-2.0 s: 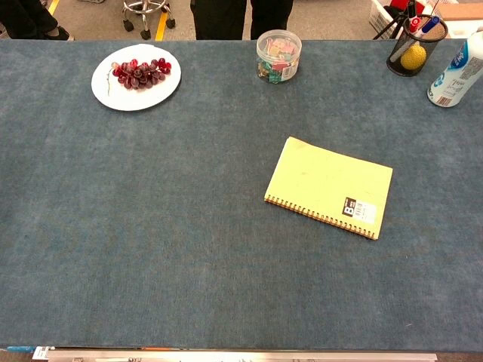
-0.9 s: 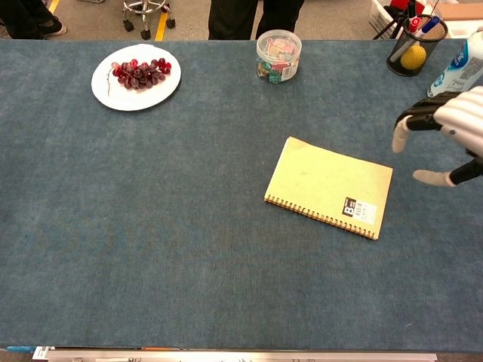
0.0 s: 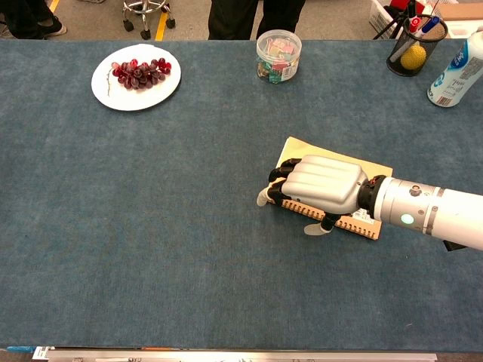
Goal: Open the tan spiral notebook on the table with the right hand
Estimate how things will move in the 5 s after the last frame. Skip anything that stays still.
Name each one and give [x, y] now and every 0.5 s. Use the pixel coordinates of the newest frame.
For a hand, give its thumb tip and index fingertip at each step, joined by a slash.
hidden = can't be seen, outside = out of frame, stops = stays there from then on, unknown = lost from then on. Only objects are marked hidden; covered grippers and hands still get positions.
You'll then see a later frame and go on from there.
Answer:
tan spiral notebook: [331, 186] [339, 179] [343, 176] [343, 176] [343, 176] [325, 168] [312, 161] [312, 161] [312, 161] [313, 161] [328, 160]
right hand: [306, 230]/[260, 204] [306, 217]/[264, 192] [346, 193]/[294, 145] [388, 209]/[332, 160] [389, 216]/[333, 169] [354, 214]/[296, 166] [307, 213]/[251, 161] [302, 179]/[255, 113] [273, 175]/[231, 116] [276, 173]/[240, 117] [303, 167]/[266, 109]

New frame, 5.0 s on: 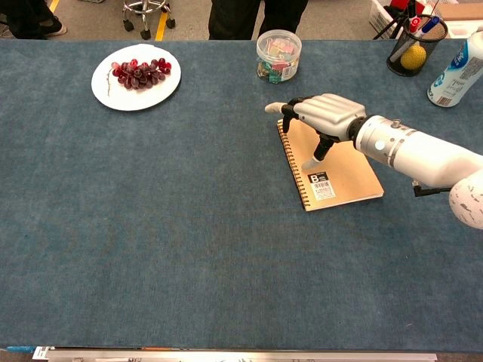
tan spiral notebook: [328, 160] [328, 160] [328, 160] [323, 161] [305, 166] [305, 166] [303, 165] [296, 162] [293, 161] [292, 160] [279, 156]
right hand: [303, 167]/[266, 109] [372, 167]/[325, 108] [393, 172]/[348, 118] [372, 185]/[320, 134] [343, 197]/[289, 147] [355, 183]/[325, 158] [340, 182]/[309, 160] [334, 178]/[311, 160] [334, 175]/[313, 160] [329, 174]/[308, 160] [314, 163]/[298, 156]

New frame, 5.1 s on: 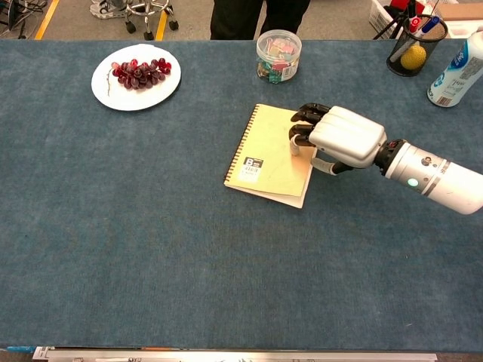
tan spiral notebook: [275, 155] [264, 152] [282, 154] [334, 165] [330, 170] [304, 168] [299, 170] stops
right hand: [311, 161]/[296, 155] [297, 152]/[292, 149] [317, 147]/[311, 144] [358, 146]/[351, 146] [306, 138]/[299, 145] [252, 150]/[231, 137] [268, 157]/[215, 104] [296, 137]/[246, 69] [323, 160]/[271, 102] [279, 164]/[226, 111] [272, 155]/[220, 99]

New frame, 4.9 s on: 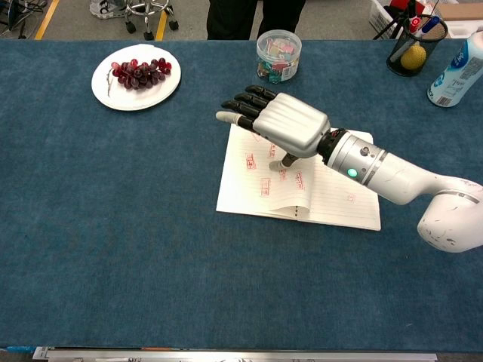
right hand: [270, 166]/[217, 115] [277, 111]/[230, 35] [310, 96]/[266, 10] [348, 107]/[305, 25] [333, 137]/[286, 71] [287, 153]/[235, 101] [266, 167]/[210, 121] [274, 180]/[218, 135] [277, 183]/[220, 137] [277, 170]/[224, 119] [302, 141]/[255, 84]

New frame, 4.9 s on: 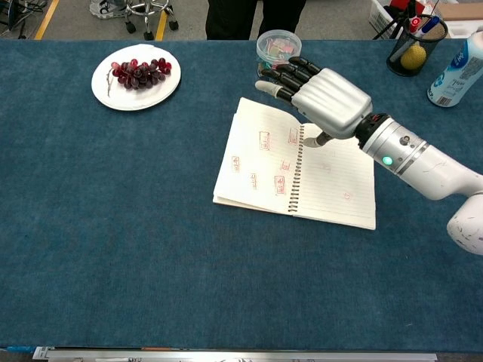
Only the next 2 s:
right hand: [304, 142]/[257, 84] [291, 140]/[248, 84] [279, 139]/[234, 85] [383, 127]/[351, 50] [445, 119]/[422, 29]

